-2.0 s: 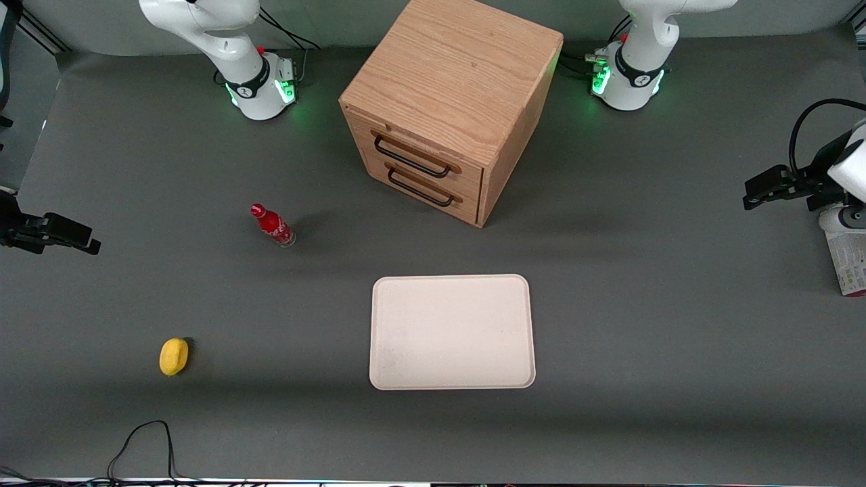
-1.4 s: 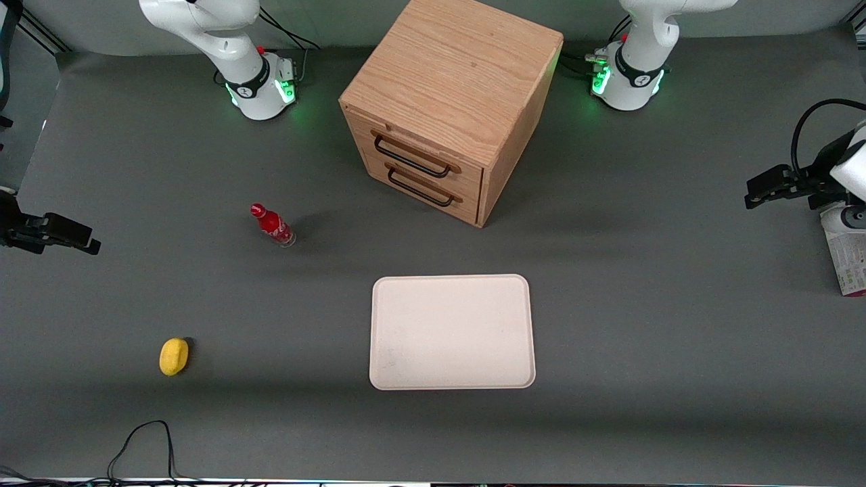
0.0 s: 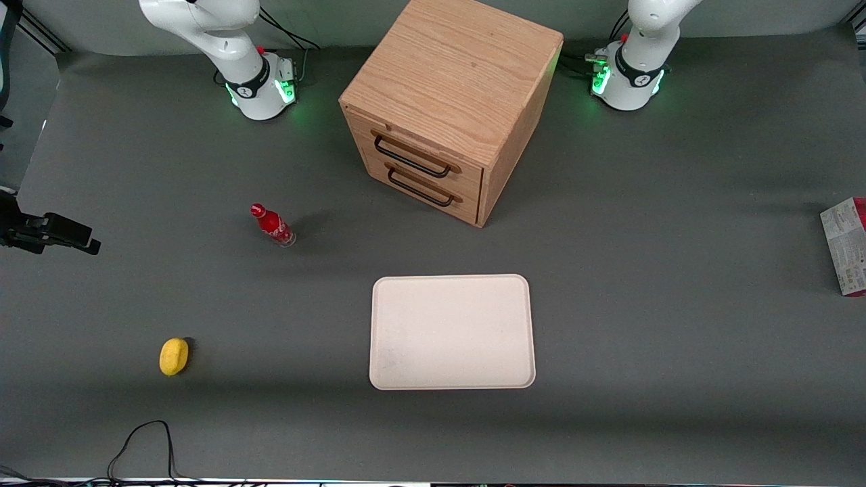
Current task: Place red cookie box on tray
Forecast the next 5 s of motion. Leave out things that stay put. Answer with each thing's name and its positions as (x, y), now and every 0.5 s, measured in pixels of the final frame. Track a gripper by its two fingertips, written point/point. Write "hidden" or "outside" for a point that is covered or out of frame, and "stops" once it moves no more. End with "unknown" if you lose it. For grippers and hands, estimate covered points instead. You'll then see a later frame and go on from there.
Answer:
gripper: outside outside outside (855, 225)/outside (847, 238)/outside (856, 243)/outside (864, 244)/outside outside outside outside outside

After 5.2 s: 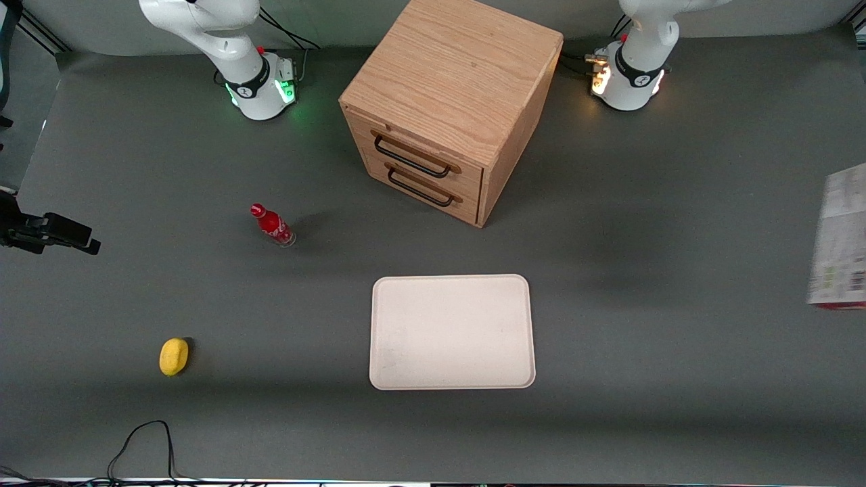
red cookie box: (851, 237) (681, 244) (569, 238) (536, 255) (528, 281) (520, 307) (518, 315) stops
gripper: (865, 236)/outside (681, 248)/(683, 248) (559, 219)/(561, 219) (533, 243)/(534, 243) (516, 291)/(517, 291) (516, 311)/(517, 311) (517, 316)/(519, 316) (504, 317)/(535, 315) (509, 311)/(552, 306) (557, 233)/(611, 222) (655, 192)/(716, 180)

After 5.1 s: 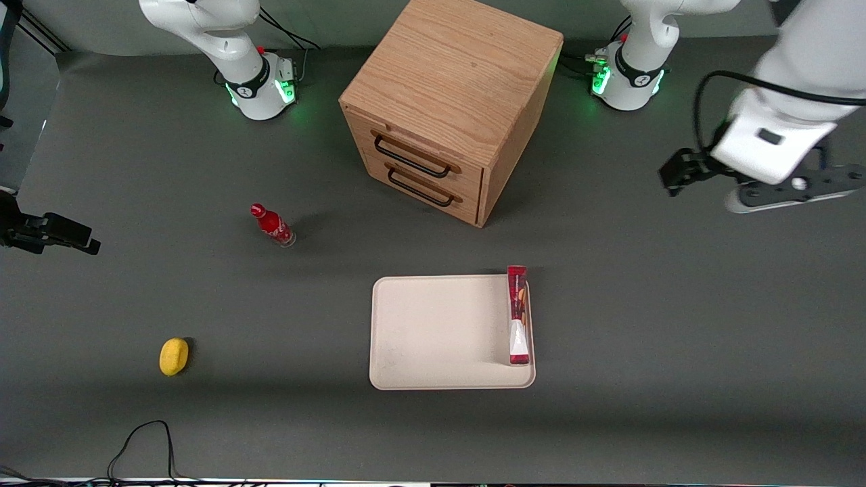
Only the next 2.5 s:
gripper: (673, 191)/(734, 179) (739, 198)/(797, 191) (751, 211)/(808, 204) (757, 217)/(813, 210) (735, 216)/(793, 214) (737, 215)/(796, 215)

